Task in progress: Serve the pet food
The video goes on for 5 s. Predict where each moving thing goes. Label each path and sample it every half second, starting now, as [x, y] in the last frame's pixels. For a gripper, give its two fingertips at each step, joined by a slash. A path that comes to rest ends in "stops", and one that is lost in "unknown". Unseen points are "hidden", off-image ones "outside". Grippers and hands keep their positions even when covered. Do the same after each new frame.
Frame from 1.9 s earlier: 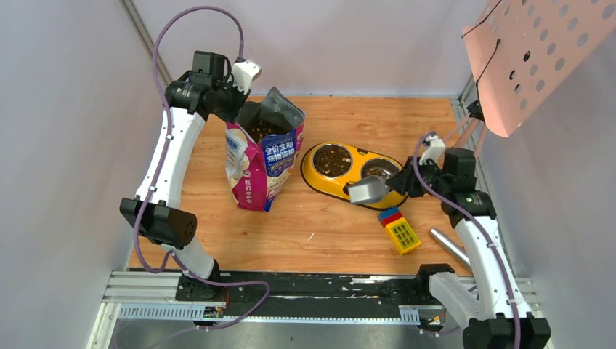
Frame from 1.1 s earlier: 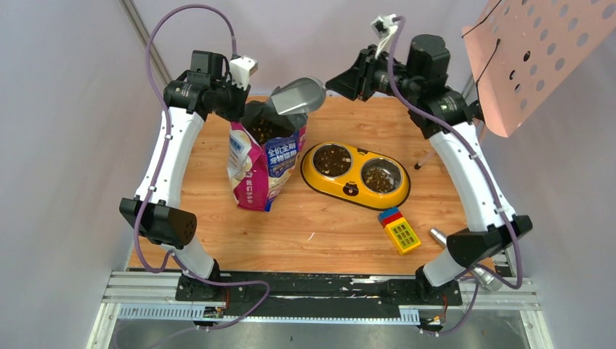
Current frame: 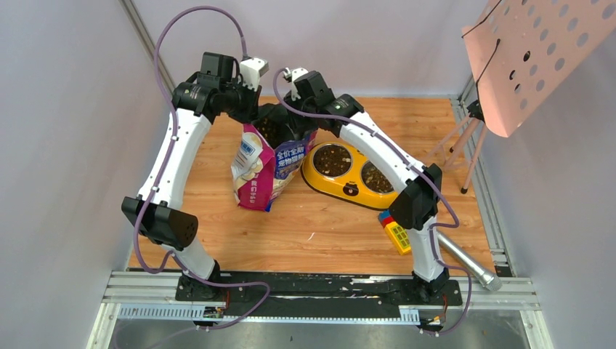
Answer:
metal scoop: [282, 127] [277, 128] [276, 126] [278, 126] [280, 127] [281, 124] [280, 115] [297, 111] [306, 107] [324, 115] [340, 135]
robot's left gripper: [261, 117]/[261, 117] [259, 117]/[259, 117] [259, 114]/[259, 114] [258, 114]/[258, 114] [258, 113]/[258, 113] [258, 114]/[258, 114] [252, 114]/[252, 114] [244, 113]/[244, 113] [237, 113]/[237, 113] stops
robot's right gripper: [293, 125]/[299, 123] [285, 136]/[291, 133] [284, 140]/[289, 139] [284, 139]/[288, 138] [287, 126]/[290, 127] [291, 114]/[293, 117] [295, 100]/[298, 103] [319, 99]/[321, 103] [328, 91]/[328, 97] [346, 101]/[346, 107] [366, 120]/[366, 125]

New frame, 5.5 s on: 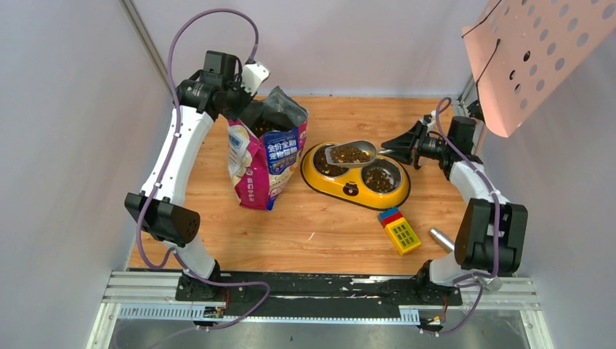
metal scoop: [357, 154] [382, 164] [405, 174] [411, 174] [413, 175] [403, 179] [402, 177] [394, 176] [386, 168] [353, 191] [331, 215]
robot's right gripper: [381, 144]/[381, 149] [410, 160]/[410, 165] [423, 173]/[426, 177] [426, 171]/[430, 175] [425, 169]/[429, 172] [414, 174]/[418, 178] [413, 172]/[417, 175] [400, 170]/[406, 170] [392, 156]/[398, 153] [365, 177]/[370, 173] [342, 196]/[344, 194]

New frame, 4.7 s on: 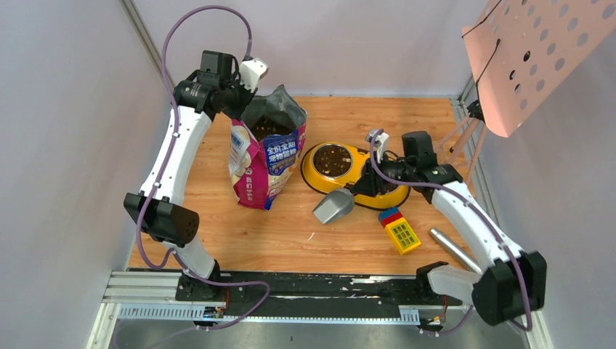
metal scoop: [338, 203] [327, 221] [333, 225] [338, 219] stops
robot's left gripper: [245, 110]/[245, 110] [244, 110]/[244, 110] [244, 113]/[244, 113] [244, 115]/[244, 115] [248, 120]/[248, 120] [260, 115]/[260, 115] [265, 91]/[279, 98] [232, 121]/[256, 138] [253, 137]/[273, 150] [256, 140]/[273, 151] [264, 146]/[265, 147]
robot's right gripper: [350, 190]/[353, 187] [340, 203]/[342, 202] [349, 207]/[352, 208] [363, 181]/[378, 183] [333, 135]/[346, 130] [292, 109]/[304, 98] [294, 105]/[295, 105] stops

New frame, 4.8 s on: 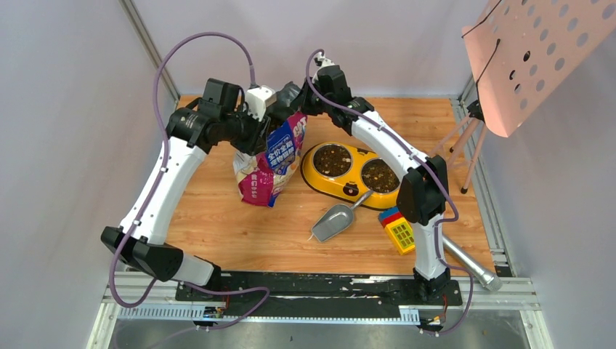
pink and blue cat food bag: [269, 148] [264, 152] [251, 160] [250, 159] [250, 159] [250, 159] [249, 159] [257, 172] [265, 178] stops
yellow double pet bowl: [355, 175] [356, 176] [358, 177] [358, 177] [358, 177] [358, 177] [358, 177] [363, 177] [367, 177] stops
robot's left gripper: [262, 146]/[267, 149] [248, 148]/[248, 148] [211, 153]/[211, 153] [211, 150]/[211, 150] [212, 148]/[212, 148] [213, 149]/[213, 149] [208, 148]/[208, 148] [196, 149]/[196, 149] [218, 147]/[226, 163] [230, 157]/[230, 157] [235, 161]/[235, 161]
robot's right gripper: [292, 105]/[292, 106] [304, 104]/[314, 106] [304, 124]/[305, 109] [282, 127]/[281, 108] [289, 132]/[290, 117] [279, 118]/[280, 103] [279, 116]/[278, 115] [302, 140]/[302, 139] [313, 146]/[313, 145] [315, 145]/[315, 144] [283, 138]/[282, 116]

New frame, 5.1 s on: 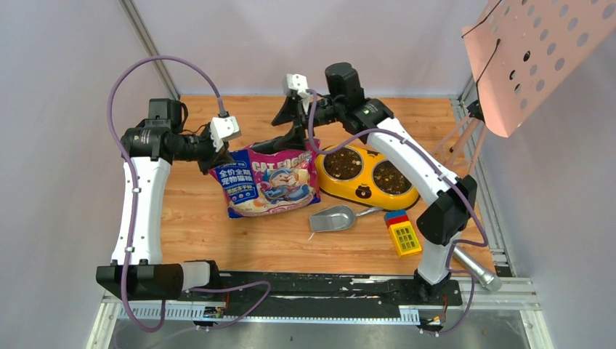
robot's left gripper: [235, 161]/[235, 161] [231, 158]/[231, 158] [229, 156]/[229, 156] [230, 146]/[237, 155] [251, 146]/[254, 154] [254, 153]/[254, 153] [262, 154]/[262, 154] [263, 153]/[263, 153] [270, 150]/[271, 152] [272, 146]/[273, 150] [283, 146]/[283, 146]
robot's right gripper: [274, 146]/[272, 124] [271, 162]/[267, 141] [270, 157]/[268, 145] [268, 147]/[268, 145] [267, 147]/[267, 146] [268, 157]/[267, 149] [267, 152]/[267, 150] [276, 149]/[276, 147] [279, 150]/[279, 144] [289, 145]/[289, 143] [297, 144]/[297, 141]

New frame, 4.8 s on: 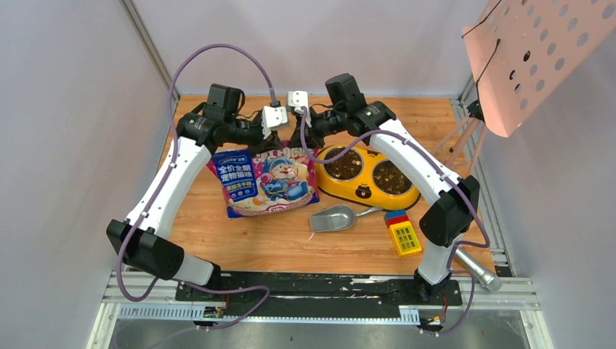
robot's left gripper: [283, 147]/[283, 147] [283, 146]/[283, 146] [292, 145]/[292, 145] [292, 144]/[292, 144] [300, 144]/[300, 149] [300, 143]/[300, 143] [276, 145]/[276, 145] [248, 148]/[248, 150] [228, 154]/[228, 157] [221, 160]/[221, 160] [223, 161]/[223, 161]
robot's right gripper: [289, 145]/[289, 143] [299, 143]/[299, 142] [305, 142]/[306, 138] [312, 140]/[313, 137] [311, 140]/[312, 139] [314, 140]/[314, 139] [312, 138]/[312, 136] [315, 137]/[316, 136] [317, 136]/[317, 135] [318, 137]/[318, 135] [289, 158]/[287, 138]

